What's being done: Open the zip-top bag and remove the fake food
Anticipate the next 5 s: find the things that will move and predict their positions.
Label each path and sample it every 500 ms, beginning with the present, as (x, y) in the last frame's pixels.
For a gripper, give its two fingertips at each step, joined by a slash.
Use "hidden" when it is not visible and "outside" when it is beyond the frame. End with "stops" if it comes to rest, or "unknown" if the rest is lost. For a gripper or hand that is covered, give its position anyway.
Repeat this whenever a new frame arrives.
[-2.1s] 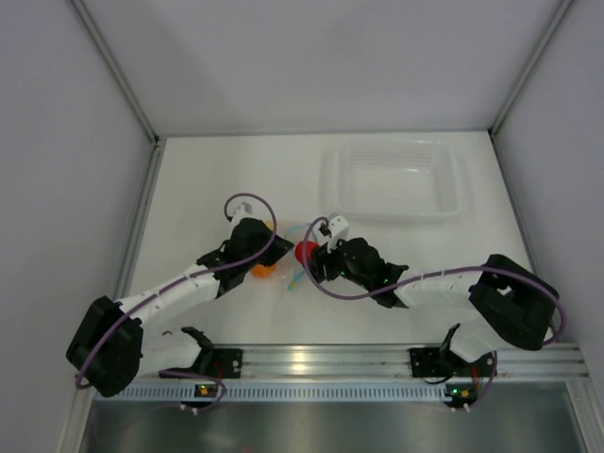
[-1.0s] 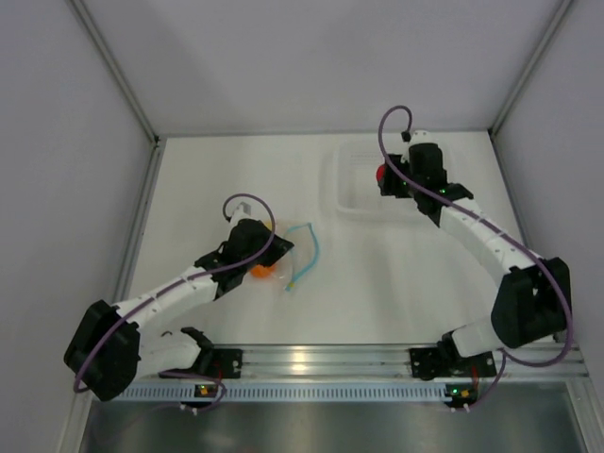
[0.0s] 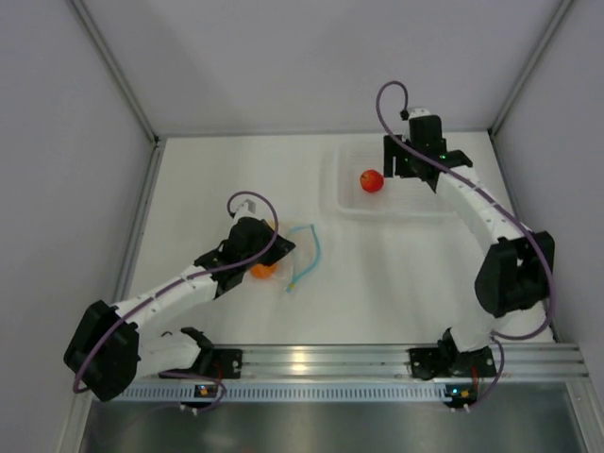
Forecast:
yellow fake pear: (267, 233) hidden (322, 245) (325, 252) (322, 253) (321, 252) (320, 251) (320, 249) (324, 250) (323, 245) (322, 242)
fake orange: (262, 265) (288, 267) (309, 273) (309, 277) (306, 277) (305, 277) (303, 277) (303, 277) (309, 276) (311, 275) (311, 271)
clear zip-top bag with blue seal: (282, 254) (303, 250) (318, 257) (317, 264) (314, 265) (313, 265) (311, 264) (311, 264) (315, 263) (318, 259) (318, 256)
robot's left gripper: (293, 245)/(293, 245) (301, 236)/(301, 236) (317, 238)/(317, 238) (311, 248)/(311, 248) (307, 250)/(307, 250) (306, 250)/(306, 250) (307, 251)/(307, 251) (306, 252)/(306, 252) (308, 251)/(308, 251) (307, 233)/(307, 233) (314, 239)/(314, 239)
robot's right gripper: (384, 170)/(408, 168) (335, 244)/(346, 240) (321, 235)/(333, 230) (322, 249)/(334, 243) (318, 261)/(328, 255) (320, 262)/(327, 257) (322, 262)/(327, 258) (324, 261)/(324, 261) (326, 260)/(327, 260) (325, 259)/(325, 259) (328, 248)/(329, 247)

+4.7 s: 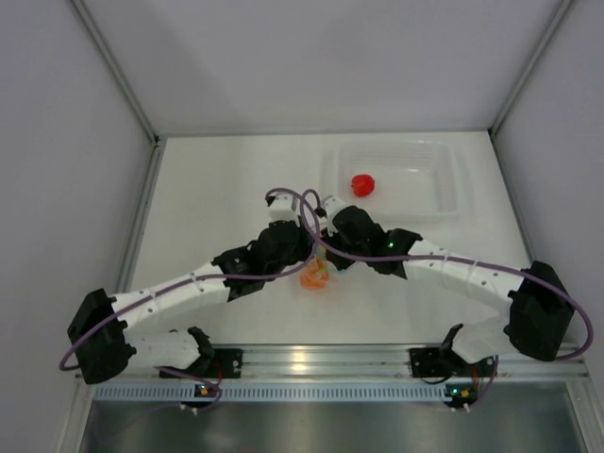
yellow fake pear: (325, 245) (320, 239) (319, 234) (323, 230) (331, 227) (354, 210) (384, 191) (403, 180) (407, 170) stops
fake orange: (314, 275) (308, 268) (307, 265) (308, 264) (306, 262) (304, 261) (304, 263) (304, 265) (304, 264) (314, 265) (328, 274)
clear zip-top bag with blue seal: (320, 259) (317, 254) (315, 250) (315, 247) (313, 243) (313, 241) (313, 242) (312, 245) (315, 246) (325, 247) (331, 256)
robot's left gripper: (313, 237)/(313, 237) (309, 237)/(309, 237) (308, 239)/(308, 239) (311, 240)/(311, 240) (305, 234)/(305, 234) (306, 234)/(306, 234) (304, 234)/(304, 234) (309, 240)/(309, 240) (307, 238)/(307, 238) (326, 235)/(326, 235) (321, 247)/(321, 247)
robot's right gripper: (328, 256)/(328, 256) (323, 244)/(323, 244) (327, 244)/(328, 243) (334, 238)/(334, 237) (344, 243)/(345, 242) (358, 231)/(359, 231) (397, 191)/(398, 191) (397, 187)/(407, 187) (376, 183)/(387, 180) (341, 243)/(347, 240) (340, 240)/(346, 238)

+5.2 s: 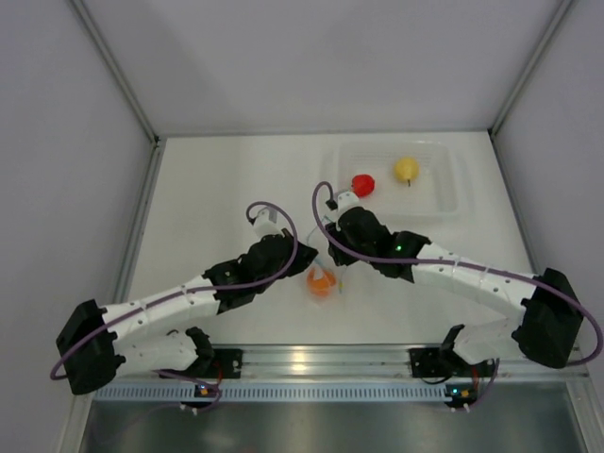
fake orange: (321, 281) (311, 286) (290, 295) (316, 293) (357, 289) (354, 299) (349, 298) (340, 295) (331, 293) (328, 293) (317, 300)
clear zip-top bag with blue seal: (324, 261) (316, 270) (303, 281) (324, 282) (360, 279) (353, 285) (347, 289) (342, 290) (337, 291) (339, 293) (332, 296)
robot's left gripper: (315, 251)/(315, 251) (312, 252)/(312, 252) (312, 256)/(312, 256) (328, 258)/(328, 258) (357, 257)/(357, 257) (335, 277)/(335, 277) (331, 277)/(331, 277) (328, 281)/(328, 281) (327, 283)/(327, 283) (333, 282)/(333, 282) (340, 279)/(340, 279)
robot's right gripper: (330, 251)/(337, 247) (324, 274)/(334, 268) (308, 288)/(320, 280) (321, 277)/(326, 274) (365, 262)/(373, 259) (360, 277)/(368, 273) (350, 290)/(362, 282) (346, 300)/(360, 291) (342, 291)/(356, 285) (343, 279)/(356, 278) (326, 286)/(341, 284)

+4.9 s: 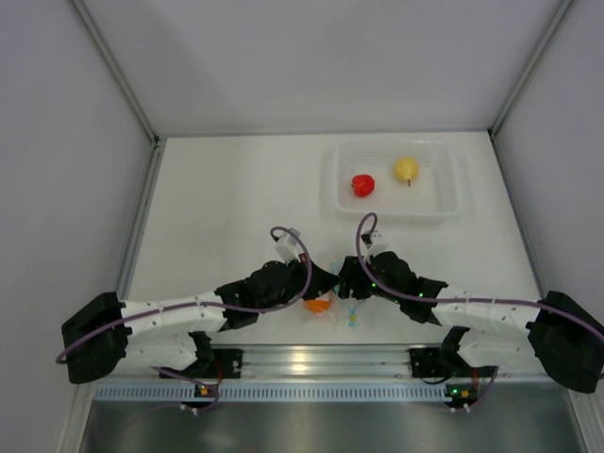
fake orange: (318, 299) (309, 303) (308, 297) (334, 296) (356, 301) (346, 301) (344, 302) (340, 303) (335, 304) (347, 307) (349, 309)
clear zip-top bag with blue seal: (333, 296) (328, 297) (326, 299) (349, 298) (361, 296) (341, 298) (339, 300) (334, 302) (330, 302) (336, 306) (336, 306)
robot's left gripper: (340, 279)/(340, 279) (339, 280)/(339, 280) (338, 283)/(338, 283) (356, 282)/(356, 282) (355, 288)/(355, 288) (326, 294)/(326, 294) (326, 295)/(326, 295) (321, 297)/(321, 297) stops
robot's right gripper: (328, 284)/(342, 282) (319, 291)/(332, 289) (318, 293)/(324, 292) (340, 281)/(348, 282) (368, 280)/(378, 279) (349, 293)/(363, 289) (335, 298)/(353, 291) (330, 303)/(350, 294) (322, 299)/(342, 291) (337, 308)/(359, 298) (337, 309)/(361, 299)

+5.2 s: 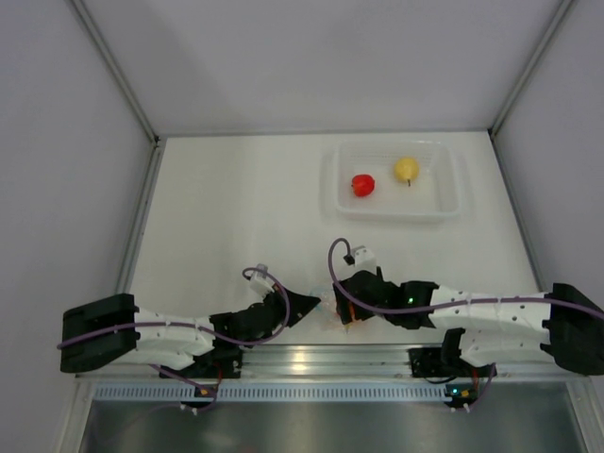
fake orange: (349, 310) (347, 309) (345, 305) (342, 301) (339, 298) (337, 300) (335, 303) (332, 302) (329, 298) (330, 292) (332, 287)
clear zip-top bag with blue seal: (336, 307) (336, 307) (338, 305) (337, 300) (332, 294) (329, 297) (327, 300) (325, 302) (325, 301) (325, 299) (324, 296)
robot's left gripper: (319, 298)/(319, 298) (319, 298)/(319, 298) (328, 292)/(328, 292) (323, 287)/(323, 287) (319, 285)/(319, 285) (316, 287)/(316, 287) (316, 288)/(316, 288) (315, 289)/(315, 289) stops
robot's right gripper: (339, 309)/(363, 299) (337, 307)/(358, 298) (335, 302)/(356, 292) (338, 294)/(360, 283) (345, 292)/(354, 287) (330, 305)/(348, 294) (328, 312)/(348, 297) (319, 304)/(342, 289) (319, 303)/(339, 289) (323, 295)/(343, 281) (329, 297)/(348, 283)

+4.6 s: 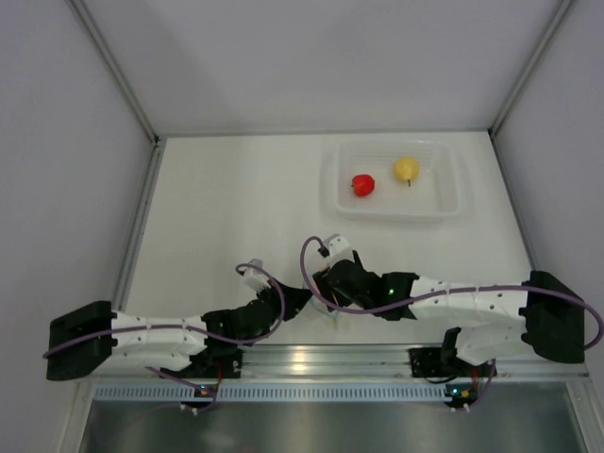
yellow fake pear: (407, 170) (407, 170) (407, 170) (407, 170) hidden hidden (411, 183) stops
fake orange: (330, 288) (332, 287) (328, 285) (325, 267) (379, 174) (382, 189) (384, 195) stops
clear zip-top bag with blue seal: (325, 297) (323, 295) (320, 292) (318, 289) (309, 271) (273, 240) (258, 237) (269, 248) (271, 251) (262, 253) (256, 256)
robot's left gripper: (312, 291)/(312, 291) (310, 290)/(310, 290) (308, 287)/(308, 287) (306, 285)/(306, 285) (300, 268)/(300, 268) (264, 227)/(264, 227) (256, 225)/(256, 225) (285, 254)/(285, 254) (282, 251)/(283, 250) (264, 241)/(275, 237) (254, 255)/(255, 255)
robot's right gripper: (324, 292)/(344, 279) (328, 298)/(347, 284) (326, 299)/(344, 283) (321, 284)/(340, 268) (370, 181)/(393, 179) (377, 196)/(405, 194) (384, 182)/(417, 179) (390, 198)/(423, 195) (388, 203)/(421, 199) stops

